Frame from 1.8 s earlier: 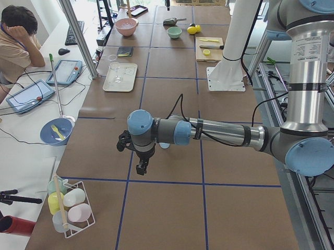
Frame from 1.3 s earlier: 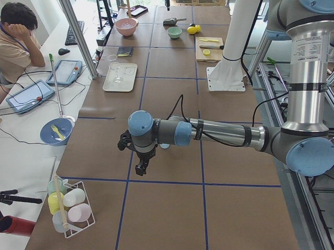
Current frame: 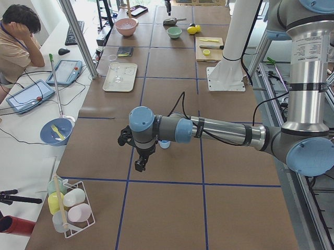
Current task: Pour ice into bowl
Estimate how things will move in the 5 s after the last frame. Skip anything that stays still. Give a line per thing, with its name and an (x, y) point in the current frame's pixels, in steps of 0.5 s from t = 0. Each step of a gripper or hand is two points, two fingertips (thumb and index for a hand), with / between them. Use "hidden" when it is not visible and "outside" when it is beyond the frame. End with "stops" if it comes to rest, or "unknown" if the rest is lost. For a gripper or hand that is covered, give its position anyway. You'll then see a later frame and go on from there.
green bowl: (174, 33) (174, 33) (174, 33) (174, 33) (173, 39) (172, 49) (170, 59) (169, 69) (169, 80) (169, 85) (169, 85)
robot's left gripper: (143, 169)/(153, 153) (143, 168)/(153, 152) (142, 168)/(152, 152) (142, 168)/(152, 152) (142, 167)/(152, 151) (141, 166)/(151, 150) (138, 161)/(149, 146) (137, 149)/(149, 136) (136, 144)/(147, 130) (145, 143)/(151, 128) (155, 145)/(159, 130)
robot's right gripper: (170, 16)/(169, 13) (171, 27)/(170, 23) (174, 32)/(173, 28) (174, 32)/(174, 29) (174, 32)/(174, 31) (170, 36)/(170, 36) (170, 55)/(170, 54) (174, 74)/(174, 74) (173, 82)/(173, 82) (165, 75)/(169, 73) (163, 61)/(168, 59)

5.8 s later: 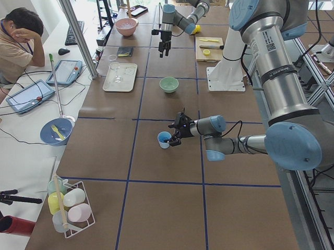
light blue cup: (164, 140) (164, 140) (164, 140) (164, 140) (164, 140) (164, 140) (163, 140) (161, 130) (160, 110) (159, 90) (162, 86)
person's hand: (16, 35)/(11, 34) (22, 34)/(17, 31) (23, 35)/(18, 31) (23, 36)/(18, 32) (23, 35)/(18, 32) (23, 34)/(19, 30) (25, 34)/(21, 29) (25, 34)/(21, 29) (22, 34)/(18, 31) (19, 34)/(14, 32) (20, 35)/(15, 33)
robot's left gripper: (164, 141)/(168, 128) (171, 146)/(174, 133) (172, 147)/(174, 134) (170, 146)/(172, 133) (168, 147)/(170, 135) (163, 149)/(165, 137) (159, 148)/(160, 136) (156, 144)/(157, 135) (152, 121)/(155, 114) (153, 93)/(157, 89) (159, 79)/(163, 78)
robot's right gripper: (162, 59)/(167, 57) (161, 58)/(166, 57) (157, 43)/(162, 43) (157, 38)/(162, 38) stops

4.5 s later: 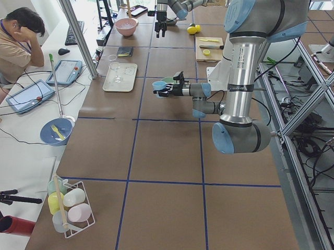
light blue cup: (159, 89) (162, 86) (165, 83) (166, 82) (166, 81) (167, 79) (169, 87) (167, 101) (165, 117) (161, 128) (157, 134)
robot's left gripper: (154, 92)/(158, 88) (159, 79)/(163, 78) (159, 79)/(164, 86) (159, 80)/(163, 88) (160, 79)/(164, 87) (161, 78)/(166, 86) (164, 87)/(170, 91) (163, 98)/(168, 97) (161, 117)/(166, 112) (156, 138)/(159, 130) (151, 144)/(152, 135)
robot's right gripper: (158, 39)/(163, 38) (159, 39)/(164, 38) (159, 40)/(164, 39) (159, 41)/(164, 39) (158, 42)/(163, 40) (158, 45)/(163, 43) stops

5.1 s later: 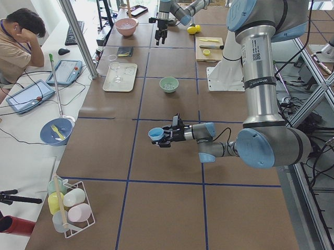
light blue cup: (156, 135) (158, 137) (161, 138) (164, 139) (166, 140) (167, 140) stops
robot's left gripper: (151, 145)/(152, 136) (152, 147)/(153, 137) (157, 144)/(158, 135) (160, 145)/(161, 136) (162, 149)/(164, 137) (170, 148)/(175, 137) (178, 151)/(186, 143) (183, 160)/(194, 153) (175, 161)/(187, 155) (173, 160)/(185, 153) (173, 159)/(184, 153)
robot's right gripper: (158, 47)/(163, 45) (158, 46)/(163, 45) (159, 47)/(164, 46) (159, 47)/(164, 46) (159, 47)/(164, 46) (159, 47)/(164, 46) (161, 48)/(166, 47) (168, 54)/(172, 52) (175, 65)/(179, 63) (172, 79)/(176, 75) (172, 83)/(174, 79)

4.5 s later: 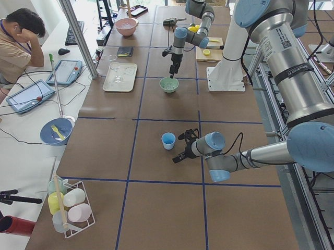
green bowl: (169, 85) (169, 85) (169, 79) (167, 62) (167, 48) (169, 35) stops
robot's left gripper: (173, 160)/(185, 153) (173, 159)/(184, 153) (173, 160)/(184, 153) (173, 161)/(184, 154) (173, 160)/(184, 153) (173, 159)/(184, 152) (168, 163)/(179, 154) (157, 164)/(167, 151) (155, 166)/(161, 150) (162, 163)/(165, 145) (164, 169)/(167, 152)
robot's right gripper: (172, 79)/(176, 75) (172, 83)/(174, 79) (171, 77)/(171, 77) (168, 55)/(169, 55) (168, 36)/(168, 36) (169, 32)/(169, 32) (168, 34)/(168, 34) (166, 33)/(166, 31) (161, 17)/(162, 15) (165, 9)/(165, 6) (166, 5)/(166, 2)

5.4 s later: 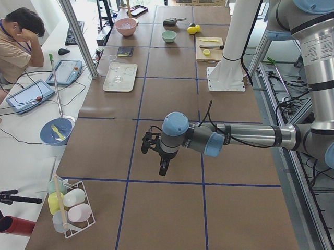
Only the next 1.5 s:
person's hand: (21, 36)/(17, 35) (20, 35)/(16, 32) (18, 33)/(15, 30) (17, 32)/(14, 28)

